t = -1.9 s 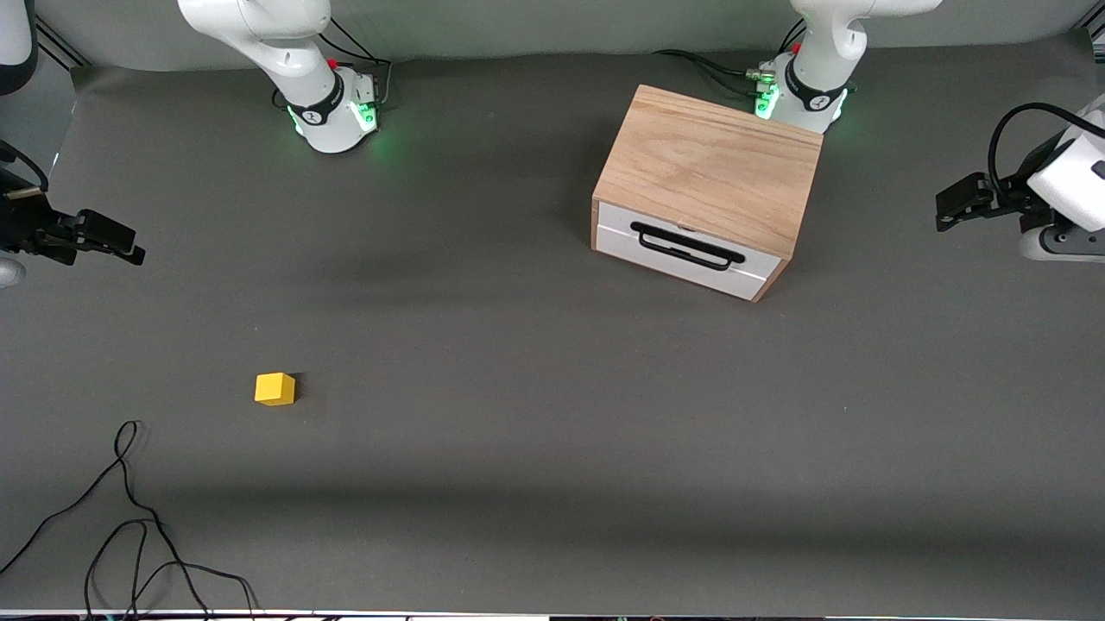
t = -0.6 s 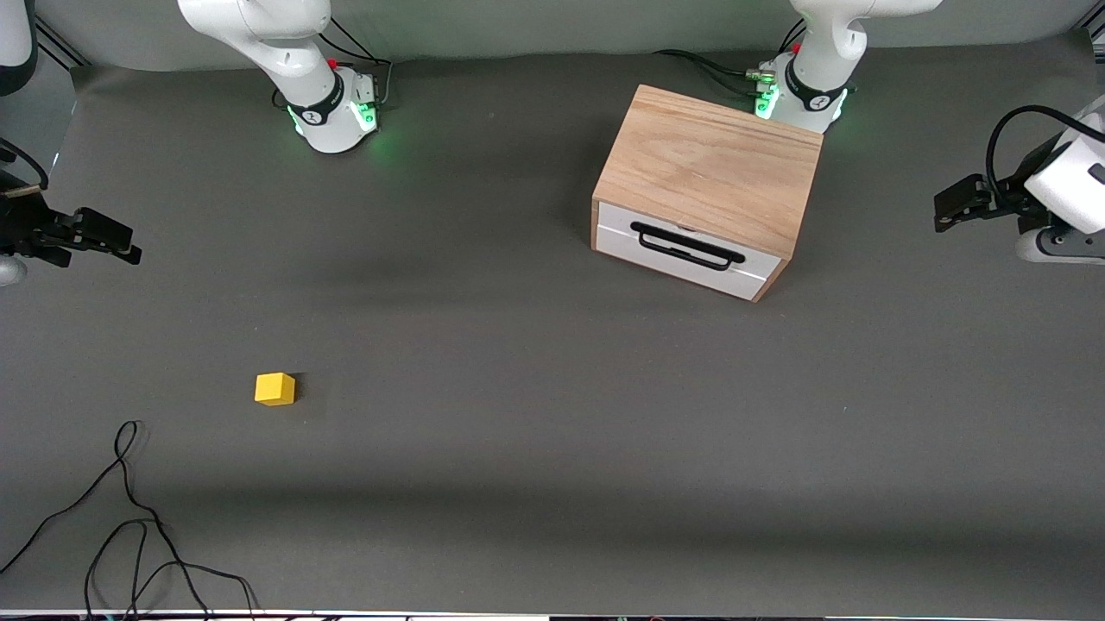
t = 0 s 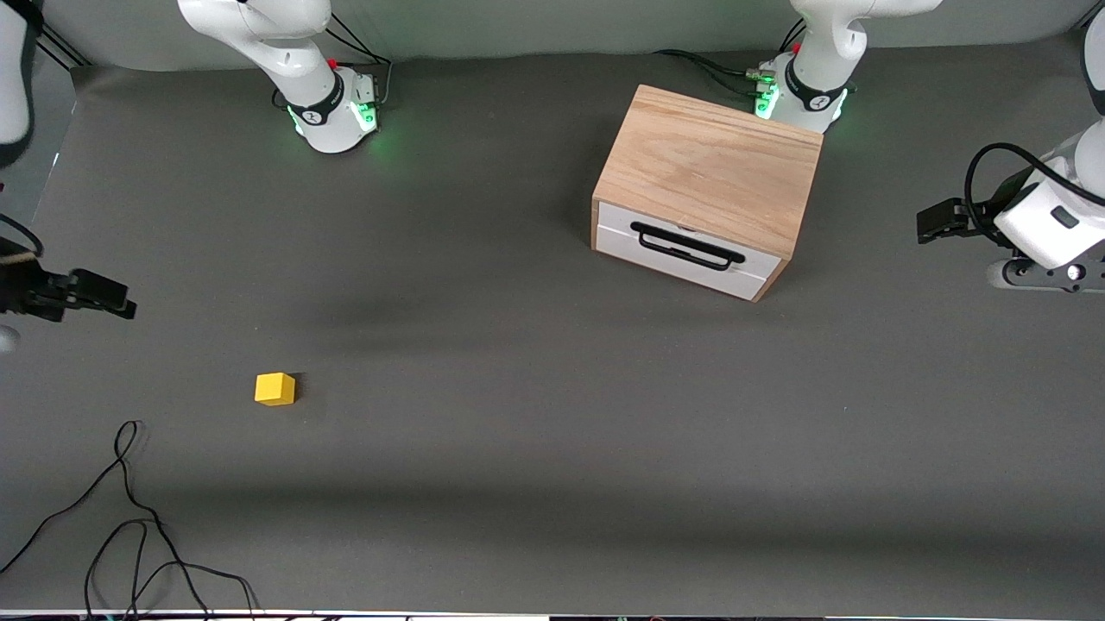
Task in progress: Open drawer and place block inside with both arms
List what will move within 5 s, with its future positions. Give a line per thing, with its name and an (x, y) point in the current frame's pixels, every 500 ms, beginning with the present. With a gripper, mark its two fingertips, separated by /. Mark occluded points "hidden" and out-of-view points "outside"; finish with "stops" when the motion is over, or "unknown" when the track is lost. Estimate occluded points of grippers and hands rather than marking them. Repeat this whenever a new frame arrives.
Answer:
yellow block: (274, 388) (274, 388) (274, 388) (274, 388) (274, 388) (274, 388) (266, 383) (210, 352) (154, 320) (137, 278) (176, 266)
white-fronted wooden drawer: (697, 217) (697, 217) (697, 217) (697, 217) (697, 217) (697, 217) (697, 220) (690, 235) (684, 250) stops
robot's left gripper: (924, 236)/(998, 238) (902, 235)/(970, 226) (800, 253)/(857, 222) (719, 290)/(757, 247) (683, 301)/(711, 256) (673, 297)/(696, 254) (673, 303)/(695, 260) (665, 321)/(687, 277) (657, 345)/(678, 302) stops
robot's right gripper: (66, 315)/(132, 312) (131, 351)/(190, 348) (197, 378)/(247, 376) (225, 394)/(271, 392) (244, 398)/(288, 397) (249, 393)/(292, 392) (261, 393)/(286, 392) (235, 391)/(262, 390) (142, 328)/(176, 326) (121, 282)/(156, 281) (165, 270)/(199, 270)

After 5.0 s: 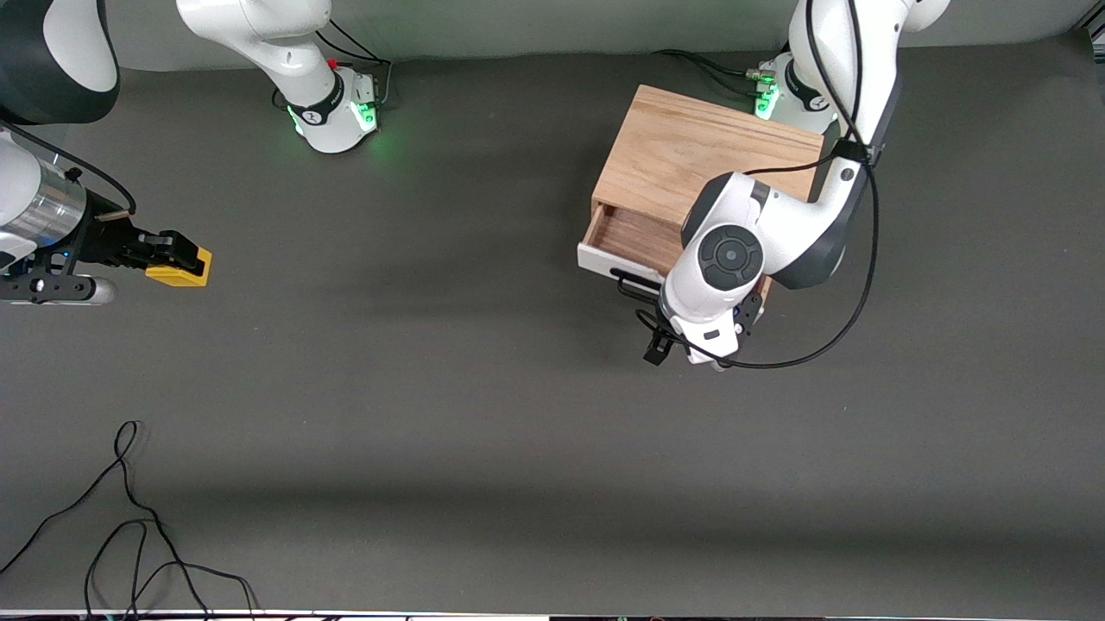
yellow block: (180, 266) (174, 266) (176, 266) (174, 266) (171, 266) (178, 265) (225, 260) (272, 254) (413, 242) hidden hidden
robot's left gripper: (653, 349)/(675, 305) (658, 347)/(680, 302) (657, 351)/(678, 307) (649, 371)/(671, 327) (656, 362)/(680, 316) (753, 280)/(809, 248) (871, 267)/(940, 259) (880, 275)/(951, 268) (881, 274)/(952, 267) (883, 273)/(954, 266) (890, 265)/(961, 258)
robot's right gripper: (165, 269)/(199, 270) (160, 269)/(194, 270) (161, 269)/(195, 270) (161, 269)/(195, 270) (154, 269)/(189, 270) (155, 269)/(189, 270) (176, 267)/(211, 268) (247, 256)/(282, 258) (393, 238)/(428, 243) (530, 240)/(562, 250) (598, 246)/(628, 256)

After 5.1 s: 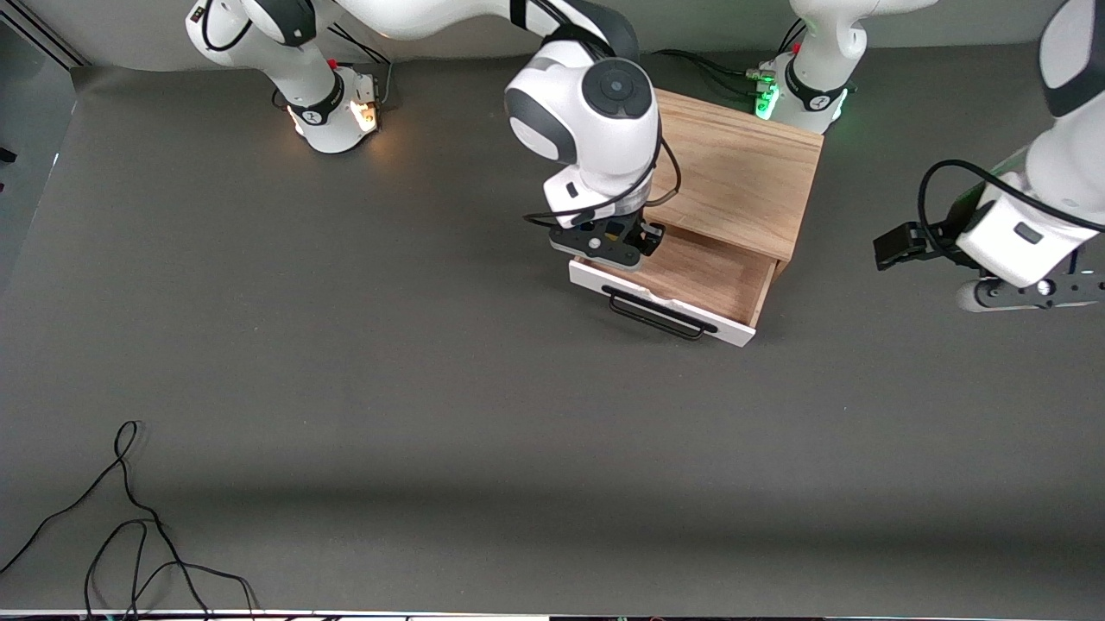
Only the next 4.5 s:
robot's left gripper: (883, 263)/(954, 257) (893, 265)/(965, 258) (895, 259)/(969, 252) (955, 251)/(1038, 255) stops
robot's right gripper: (600, 247)/(630, 257) (605, 252)/(634, 261) (605, 262)/(633, 271) (598, 257)/(644, 273) (588, 218)/(641, 235) (469, 203)/(532, 221) (273, 235)/(341, 246) (138, 255)/(203, 261) (84, 265)/(147, 270) (66, 265)/(130, 270)

